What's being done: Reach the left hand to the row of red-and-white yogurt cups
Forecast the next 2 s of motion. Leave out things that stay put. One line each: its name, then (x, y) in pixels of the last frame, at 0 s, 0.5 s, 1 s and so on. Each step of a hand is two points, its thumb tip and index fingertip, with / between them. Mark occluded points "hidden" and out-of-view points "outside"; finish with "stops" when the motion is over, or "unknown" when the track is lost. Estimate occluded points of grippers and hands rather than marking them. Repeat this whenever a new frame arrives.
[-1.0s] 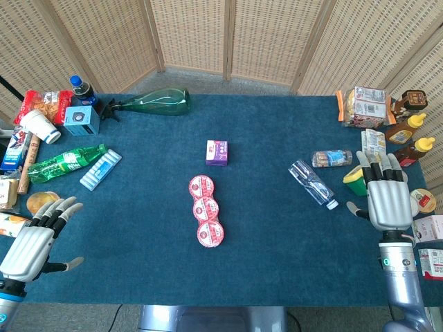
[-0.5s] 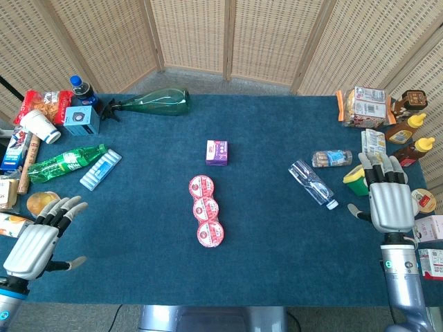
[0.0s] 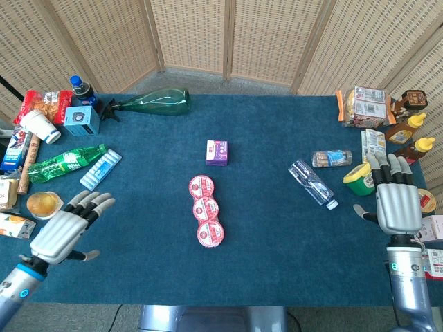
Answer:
left robot hand: (98, 252)/(114, 201) (130, 235)/(157, 193) (167, 225)/(198, 190) (188, 223)/(223, 192) (203, 225)/(226, 207)
right robot hand: (355, 205)/(368, 154) (369, 207)/(388, 154) (383, 209)/(406, 156) (397, 209)/(421, 158) (408, 211)/(439, 159)

